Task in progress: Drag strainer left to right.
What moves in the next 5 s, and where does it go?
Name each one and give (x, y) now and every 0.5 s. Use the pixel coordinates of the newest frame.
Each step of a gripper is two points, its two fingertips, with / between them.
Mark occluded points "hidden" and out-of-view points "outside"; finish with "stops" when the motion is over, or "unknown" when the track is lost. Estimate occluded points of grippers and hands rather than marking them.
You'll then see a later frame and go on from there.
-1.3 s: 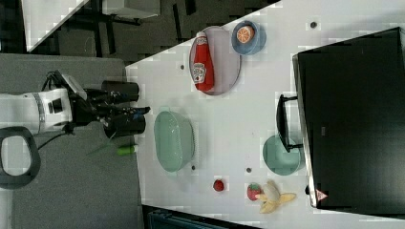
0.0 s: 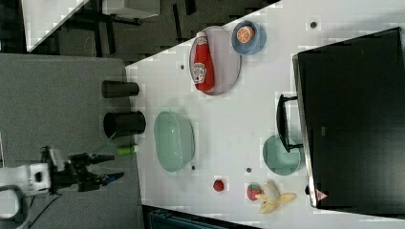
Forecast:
green oval strainer: (174, 141) (174, 141) (174, 141) (174, 141) (176, 143) (178, 145) (188, 141) (199, 139) (213, 138) (226, 137) (232, 137)
black robot gripper: (115, 158)/(124, 174) (134, 151)/(142, 170) (157, 146)/(162, 167) (179, 141)/(181, 164) (181, 139)/(184, 163) (183, 136)/(187, 161) (193, 131)/(197, 159) (205, 127)/(210, 156) (220, 124)/(226, 155) (235, 121)/(241, 154) (223, 124)/(230, 157)

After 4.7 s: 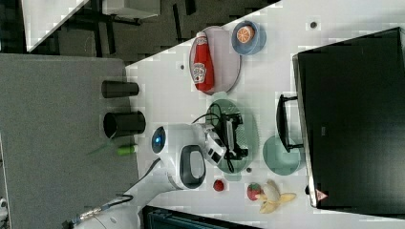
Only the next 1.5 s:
black robot gripper: (241, 120)/(247, 153) (209, 127)/(216, 159) (176, 134)/(185, 166) (147, 140)/(158, 171)

